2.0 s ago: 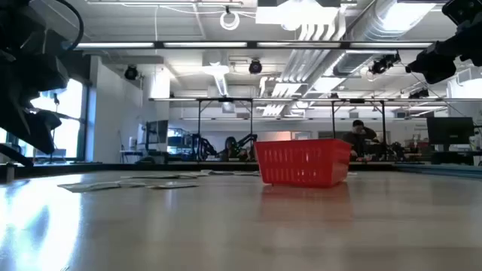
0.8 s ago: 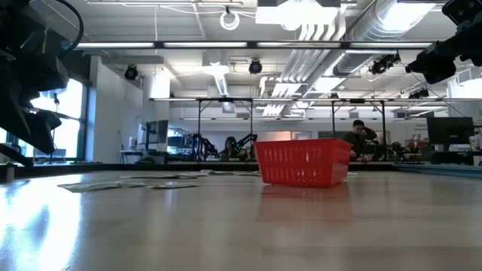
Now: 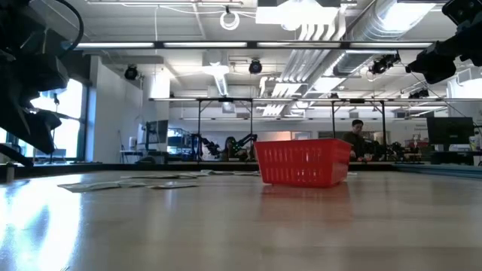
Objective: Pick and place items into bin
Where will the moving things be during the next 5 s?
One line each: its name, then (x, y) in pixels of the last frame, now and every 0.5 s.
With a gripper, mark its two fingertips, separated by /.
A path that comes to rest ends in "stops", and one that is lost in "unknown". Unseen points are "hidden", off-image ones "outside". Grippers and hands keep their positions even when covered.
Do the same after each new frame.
flat silver packet: (89, 187) (89, 187) (89, 187) (89, 187) (89, 187) (89, 187) (89, 187) (89, 187) (89, 187) (101, 184) (184, 130)
flat silver packet: (124, 184) (124, 184) (124, 184) (124, 184) (124, 184) (124, 184) (124, 184) (124, 184) (124, 184) (121, 181) (192, 128)
robot's left gripper: (50, 152)/(25, 137) (78, 122)/(78, 89) (116, 93)/(122, 61) (125, 75)/(130, 42) (136, 83)/(144, 50) (138, 86)/(147, 52) (128, 87)/(135, 48) (100, 134)/(115, 119) (69, 182)/(100, 175) (92, 187)/(97, 187) (181, 122)/(181, 122)
robot's right gripper: (435, 55)/(410, 70) (435, 55)/(409, 70) (435, 55)/(409, 70) (421, 60)/(402, 71) (399, 45)/(390, 58) outside outside/(380, 22) (373, 70)/(382, 90) (378, 99)/(391, 112) (383, 107)/(395, 117) (387, 109)/(399, 119)

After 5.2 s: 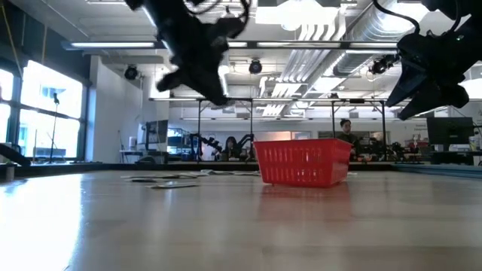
flat silver packet: (348, 174) (348, 174) (348, 174) (348, 174) (348, 174) (348, 174) (349, 172) (343, 163) (325, 144) (315, 132) hidden
robot's left gripper: (226, 107)/(227, 106) (290, 143)/(296, 139) (239, 107)/(256, 98) (205, 77)/(219, 70) (150, 100)/(166, 96) (124, 126)/(142, 117) (128, 125)/(145, 115) (143, 119)/(159, 107) (146, 117)/(162, 104) (147, 116)/(163, 102) (158, 120)/(176, 107)
robot's right gripper: (388, 108)/(400, 118) (395, 108)/(405, 120) (366, 125)/(372, 129) (345, 140)/(347, 137) (350, 166)/(342, 162) (348, 180)/(342, 177) (350, 183)/(349, 183) (330, 136)/(330, 137) (312, 136)/(312, 138) (328, 122)/(339, 128) (322, 142)/(336, 142)

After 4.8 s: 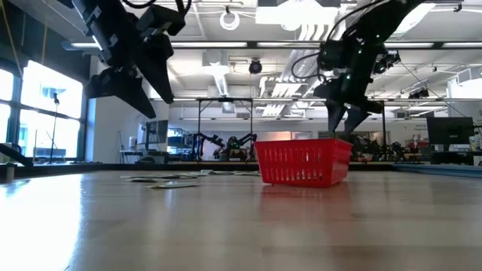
flat silver packet: hidden hidden hidden hidden hidden hidden (302, 126) (303, 139) hidden hidden hidden
robot's left gripper: (154, 118)/(171, 104) (158, 120)/(176, 107) (158, 120)/(176, 108) (158, 120)/(176, 108) (158, 121)/(176, 108) (159, 120)/(175, 109) (158, 120)/(175, 108) (157, 120)/(174, 107) (158, 120)/(175, 107) (154, 150)/(164, 145) (145, 180)/(146, 183)
robot's right gripper: (329, 134)/(343, 136) (324, 159)/(337, 158) (330, 165)/(347, 164) (332, 174)/(342, 174) (333, 172)/(334, 172) (314, 125)/(315, 125) (310, 129)/(310, 133) (302, 132)/(317, 136) (305, 148)/(324, 151) (319, 143)/(331, 144) (322, 140)/(332, 143)

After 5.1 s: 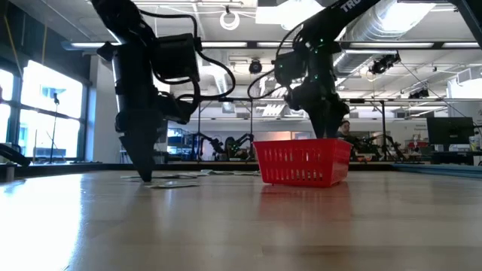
flat silver packet: (147, 181) (197, 144) (269, 130) hidden hidden hidden hidden hidden hidden hidden hidden
flat silver packet: (172, 185) (172, 185) (172, 185) (172, 185) (172, 185) (172, 185) (172, 185) (178, 181) (220, 141) hidden hidden
robot's left gripper: (144, 184)/(144, 188) (165, 175)/(165, 175) (285, 118)/(285, 117) (252, 115)/(258, 109) (164, 148)/(168, 148) (158, 172)/(180, 173) (169, 184)/(186, 187) (181, 188)/(181, 188) (224, 142)/(224, 141) (294, 116)/(296, 112) (296, 80)/(305, 54)
robot's right gripper: (322, 138)/(332, 141) (325, 80)/(334, 85) (353, 49)/(366, 53) (352, 49)/(362, 53) (339, 71)/(343, 72) (335, 87)/(337, 88) (338, 90)/(341, 91) (325, 53)/(327, 74) (327, 17)/(328, 41) (328, 31)/(329, 52) (302, 45)/(311, 61)

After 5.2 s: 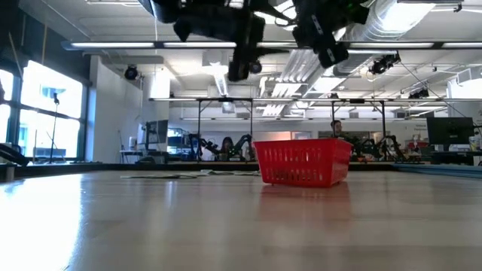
robot's left gripper: (289, 52)/(296, 21) (270, 9)/outside outside outside stops
robot's right gripper: (288, 22)/(297, 40) (281, 6)/(288, 25) (282, 1)/(287, 20) outside outside outside outside outside outside outside outside

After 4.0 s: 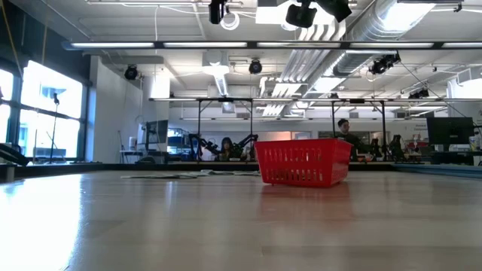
robot's left gripper: outside outside outside outside (222, 61)/(234, 44) (185, 85)/(199, 75) (175, 90)/(187, 81) stops
robot's right gripper: outside outside outside outside outside/(264, 7) (312, 148)/(320, 150) (296, 159)/(304, 158) (308, 165)/(316, 164) (313, 158)/(319, 155) (290, 162)/(298, 163) (312, 170)/(319, 169)

